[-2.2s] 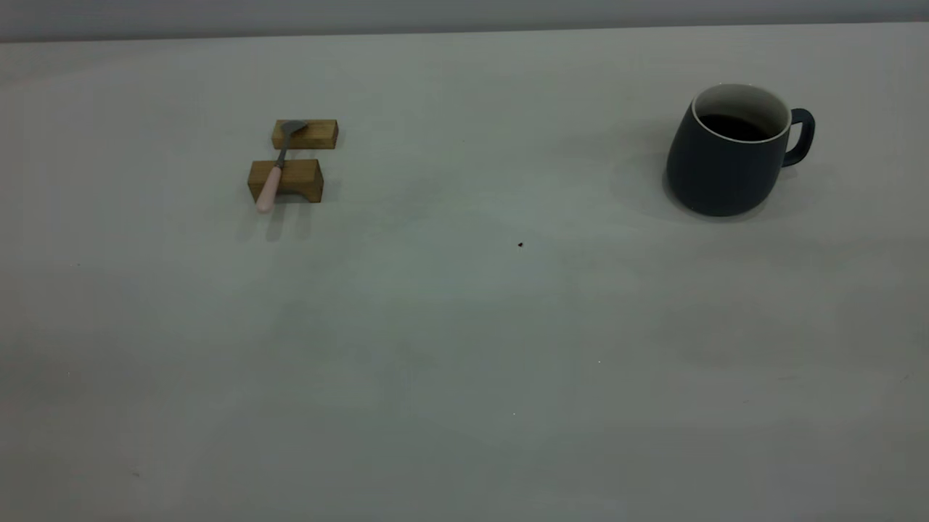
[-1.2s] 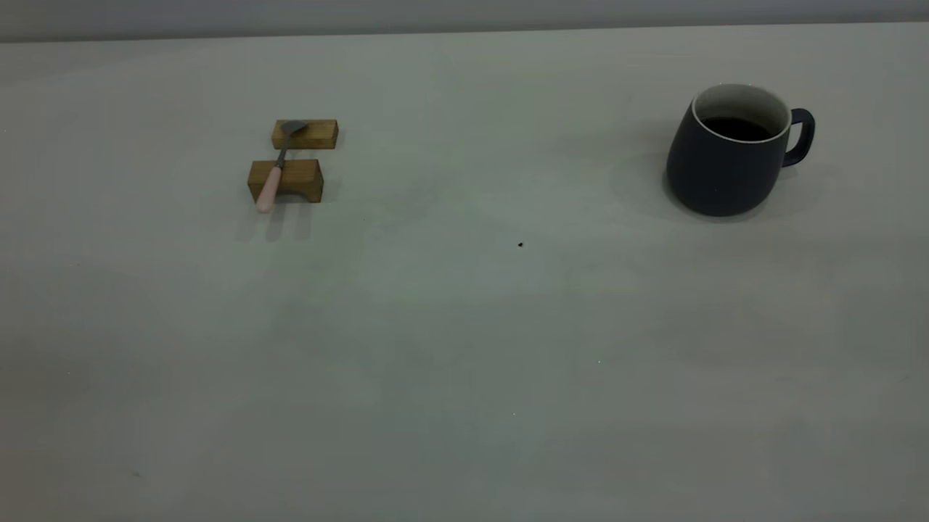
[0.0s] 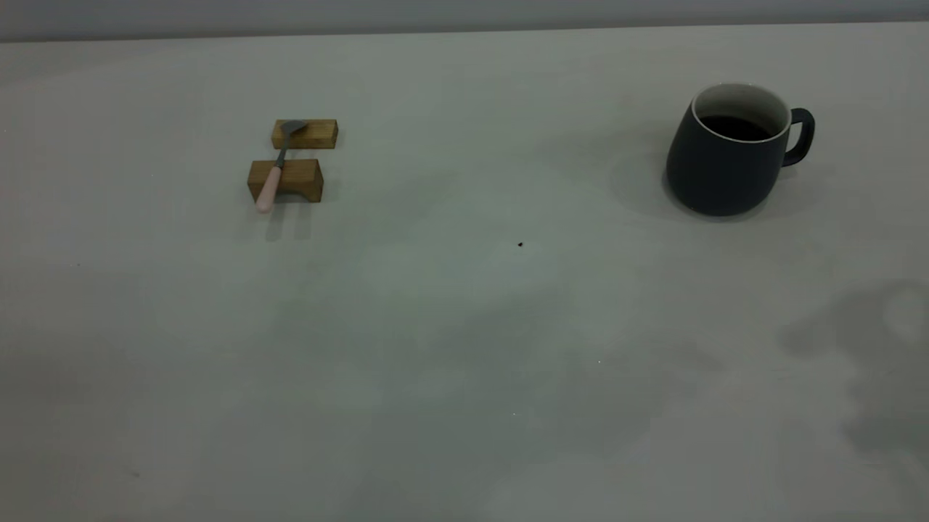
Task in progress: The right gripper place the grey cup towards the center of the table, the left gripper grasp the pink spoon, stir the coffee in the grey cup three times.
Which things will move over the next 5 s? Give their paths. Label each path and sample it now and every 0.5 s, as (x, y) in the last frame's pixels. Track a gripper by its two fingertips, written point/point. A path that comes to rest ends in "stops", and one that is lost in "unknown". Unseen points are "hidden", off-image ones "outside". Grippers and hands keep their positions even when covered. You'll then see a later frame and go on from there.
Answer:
dark grey cup: (733, 151) (733, 151) (733, 151) (717, 151) (638, 154) (560, 156) (526, 157) (518, 159) stops
robot's right gripper: outside (891, 145)/(918, 96) (845, 148)/(848, 99) (799, 155)/(784, 106) (718, 175)/(708, 125) (593, 185)/(604, 137) (548, 169)/(572, 125) outside outside outside outside

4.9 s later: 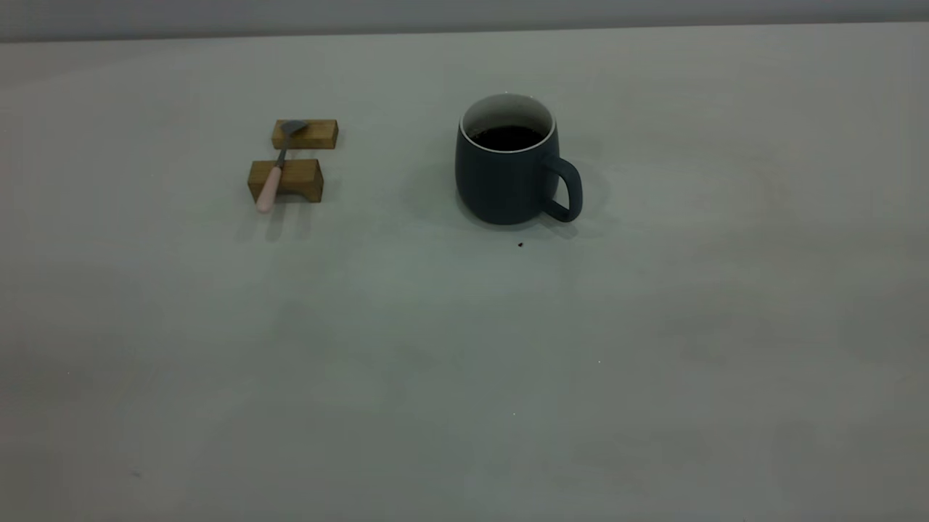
pink-handled spoon: (279, 167) (279, 167) (279, 167) (279, 167) (279, 167) (279, 167) (279, 167) (275, 149) (269, 120) (384, 56) (487, 23)
robot's left gripper: outside outside outside outside outside outside/(41, 60) (184, 163)/(256, 168) (246, 212)/(305, 212) (263, 155)/(280, 155) outside outside

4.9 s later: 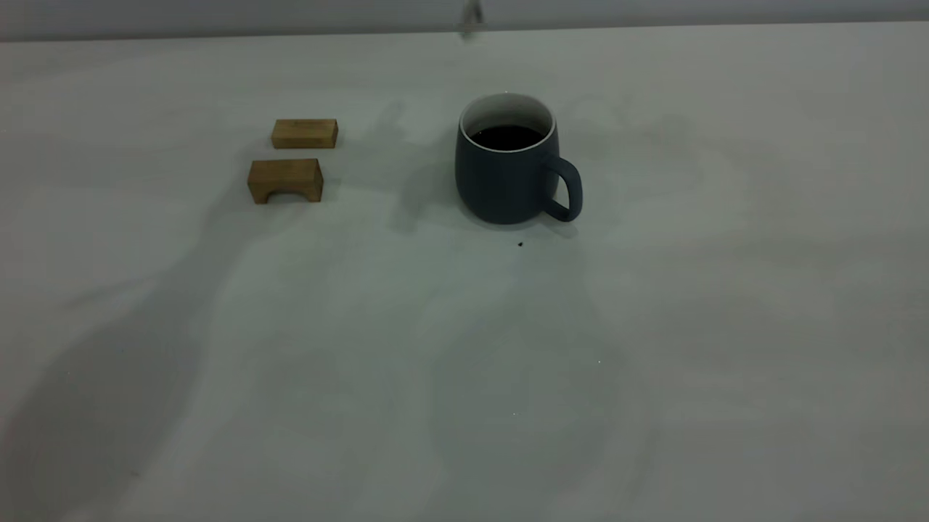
pink-handled spoon: (472, 7) (532, 73) (531, 129) (532, 111) (496, 113) (523, 106) (515, 117) (509, 114) (502, 110) (507, 109) (522, 109)
robot's left gripper: outside (569, 36)/(574, 23) (557, 111)/(562, 98) (575, 85)/(579, 73) (516, 75)/(520, 64) (559, 75)/(563, 65) (538, 84)/(540, 76) (560, 66)/(564, 56) (537, 86)/(539, 78) (575, 79)/(577, 69) (545, 84)/(548, 76)

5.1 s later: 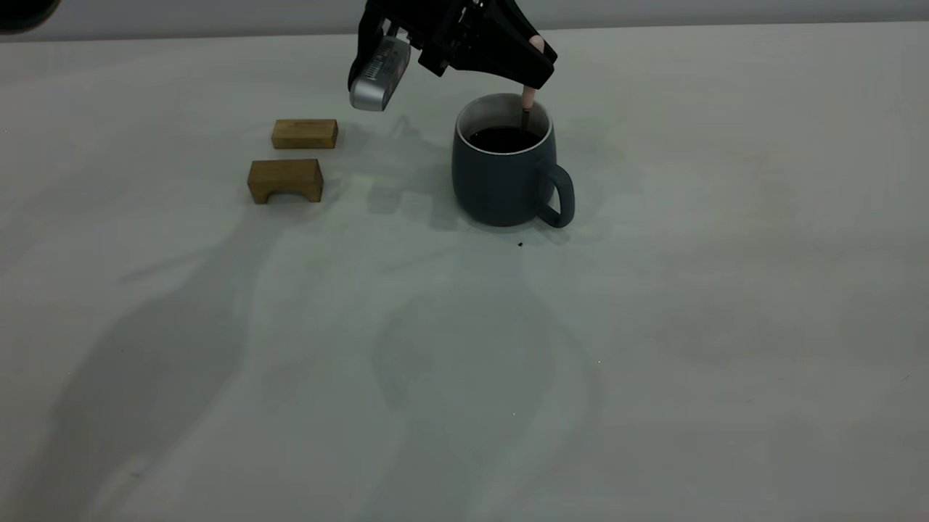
pink-handled spoon: (525, 109) (538, 116) (525, 126) (510, 116) (504, 110) stops
robot's left gripper: (544, 84)/(547, 75) (560, 94)/(564, 85) (540, 121)/(552, 96) outside outside outside outside outside outside outside outside

